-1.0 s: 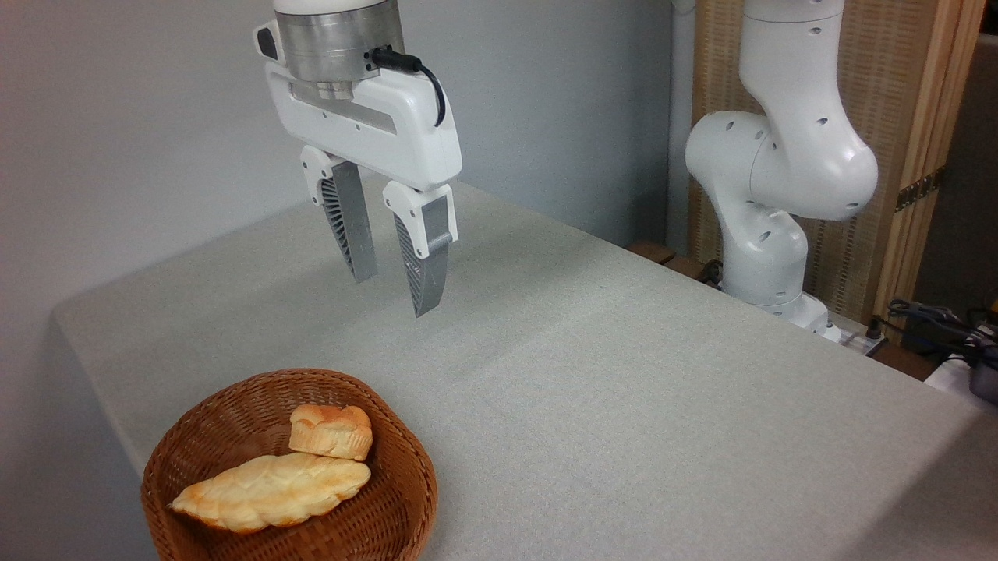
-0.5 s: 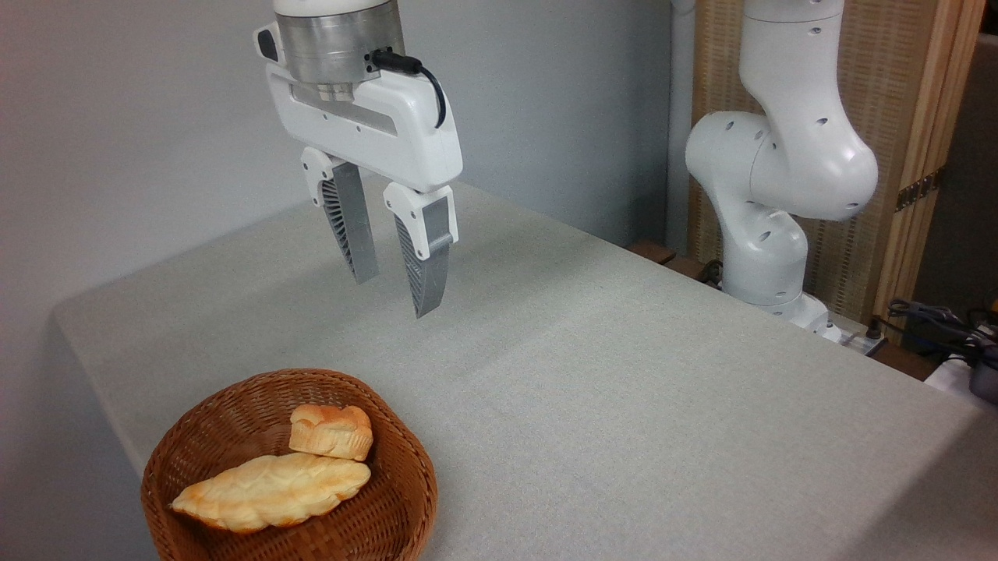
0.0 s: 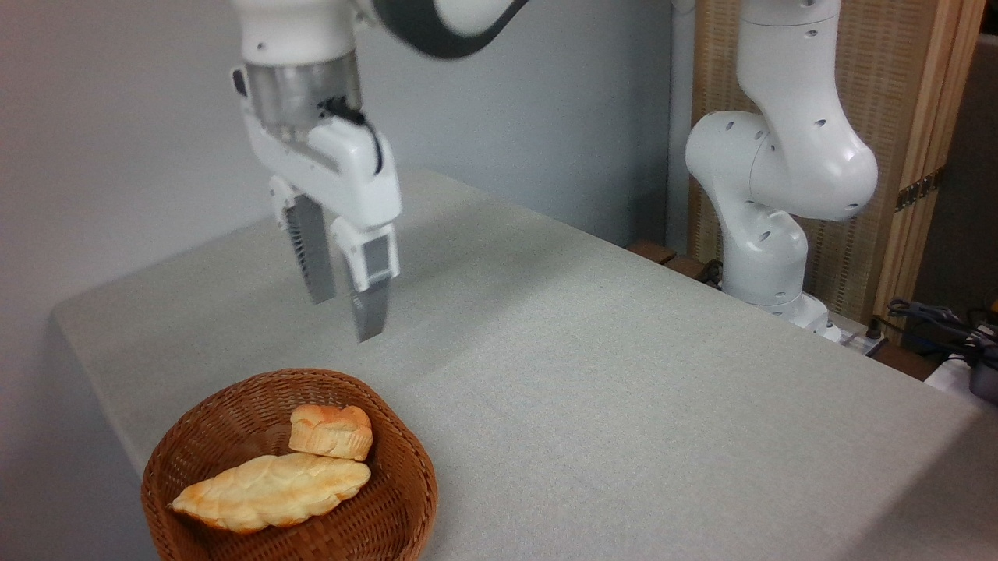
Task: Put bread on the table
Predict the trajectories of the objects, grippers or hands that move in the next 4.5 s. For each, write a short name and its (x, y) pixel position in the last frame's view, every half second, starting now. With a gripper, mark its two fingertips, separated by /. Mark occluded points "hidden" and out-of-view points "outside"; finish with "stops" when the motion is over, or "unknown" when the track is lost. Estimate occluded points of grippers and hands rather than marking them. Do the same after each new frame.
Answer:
small round bread roll: (331, 432) (331, 436) (331, 436) (331, 435) (324, 430) (387, 378) (449, 326) (473, 323) (455, 357) (443, 382)
robot gripper: (323, 299)/(371, 337) (282, 397)/(315, 438) (294, 416)/(315, 445) (303, 430)/(314, 449) (298, 422)/(307, 439) (360, 373)/(370, 387) (421, 324)/(432, 334) (444, 319)/(455, 329) (434, 341)/(445, 353) (432, 351)/(443, 365)

